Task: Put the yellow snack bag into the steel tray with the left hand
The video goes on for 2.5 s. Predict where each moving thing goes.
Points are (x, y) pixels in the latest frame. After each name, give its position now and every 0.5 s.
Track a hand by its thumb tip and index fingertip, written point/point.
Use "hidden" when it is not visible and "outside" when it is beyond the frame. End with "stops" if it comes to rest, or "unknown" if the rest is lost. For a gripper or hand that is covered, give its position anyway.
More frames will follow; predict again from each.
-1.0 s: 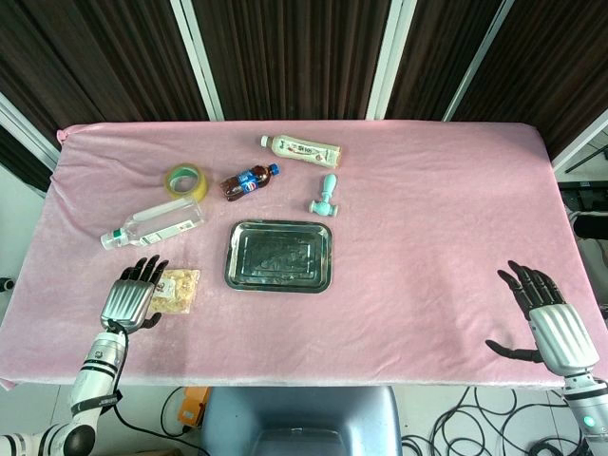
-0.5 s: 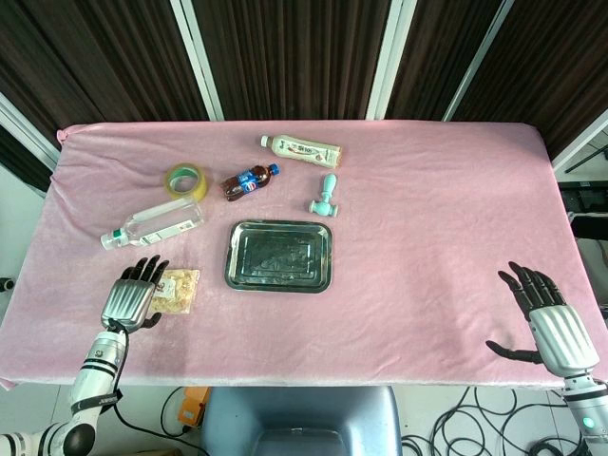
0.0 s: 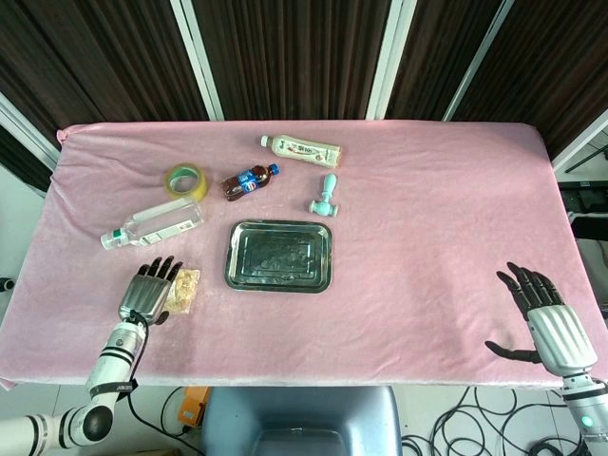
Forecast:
yellow snack bag: (174, 291) (177, 286) (203, 282) (263, 262) (287, 269) (287, 269)
left robot hand: (167, 313)/(181, 262) (173, 299)/(184, 260) (206, 281)/(210, 259) (264, 261)/(268, 237) (262, 264)/(278, 218) (178, 289)/(204, 231)
right robot hand: (485, 343)/(497, 272) (485, 342)/(497, 272) (482, 343)/(491, 274) (478, 347)/(483, 277) stops

